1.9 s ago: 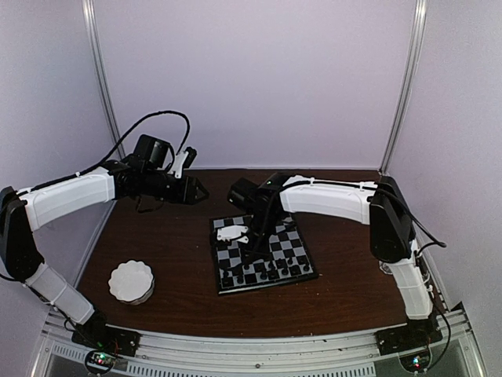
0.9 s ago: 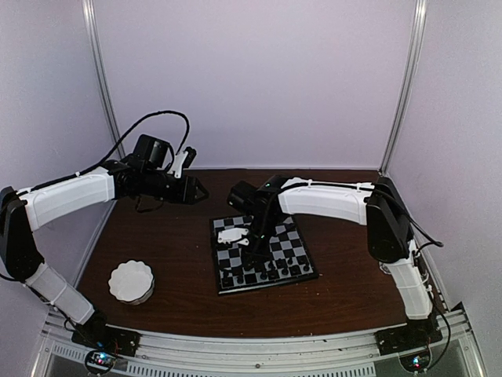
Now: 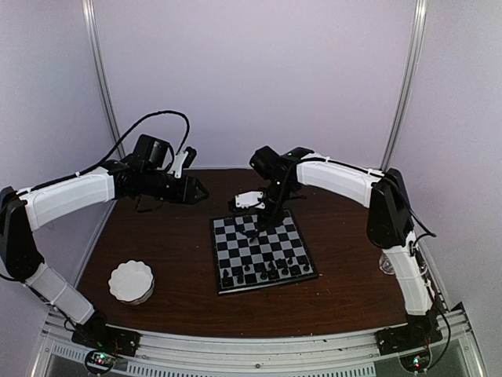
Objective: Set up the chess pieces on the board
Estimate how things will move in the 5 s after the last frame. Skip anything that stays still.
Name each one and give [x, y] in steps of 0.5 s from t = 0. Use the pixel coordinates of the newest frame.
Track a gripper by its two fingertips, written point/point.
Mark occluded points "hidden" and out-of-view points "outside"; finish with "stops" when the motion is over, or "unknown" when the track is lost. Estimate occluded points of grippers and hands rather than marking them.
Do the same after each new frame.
tall black chess piece: [255, 250] [255, 250] [255, 250] [261, 249] [270, 224] [269, 210] [268, 206] [269, 206] [269, 206] [268, 211] [259, 247]
left gripper: [208, 196]/[209, 193] [208, 196]/[209, 193] [208, 196]/[209, 193] [210, 196]/[210, 193] [228, 198]/[228, 195] [251, 202]/[252, 197] [263, 206]/[264, 200] [268, 208]/[268, 202] [269, 208]/[270, 205] [265, 213]/[267, 210] [257, 246]/[261, 244]
right gripper: [253, 240]/[250, 236] [253, 245]/[249, 241] [256, 249]/[253, 245] [263, 250]/[260, 246] [272, 225]/[270, 221] [273, 212]/[272, 208] [272, 209]/[271, 205] [271, 208]/[271, 204] [281, 211]/[279, 204] [321, 209]/[322, 201] [322, 215]/[325, 203]

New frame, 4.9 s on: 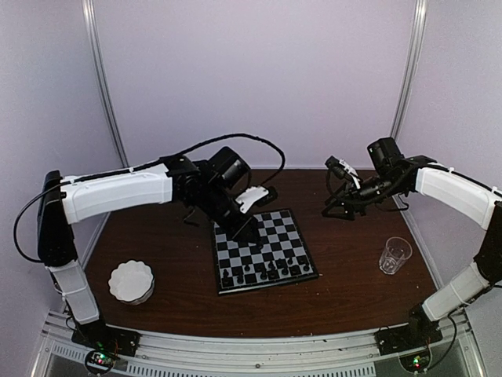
tall black chess piece: [260, 244] [254, 265] [252, 272] stops
left gripper: [257, 243]/[261, 241] [252, 264]/[257, 262] [249, 270]/[254, 269] [249, 273]/[253, 271] [249, 273]/[253, 271] [248, 273]/[254, 271] [246, 273]/[256, 270] [245, 261]/[256, 257] [238, 238]/[249, 233] [205, 215]/[216, 206] [191, 212]/[202, 197]
right gripper: [322, 215]/[325, 203] [322, 215]/[325, 203] [322, 215]/[325, 203] [322, 215]/[325, 203] [322, 215]/[325, 203] [322, 215]/[325, 203] [322, 215]/[325, 203] [325, 203]/[326, 194] [331, 185]/[330, 180] [349, 187]/[342, 179] [362, 195]/[348, 183]

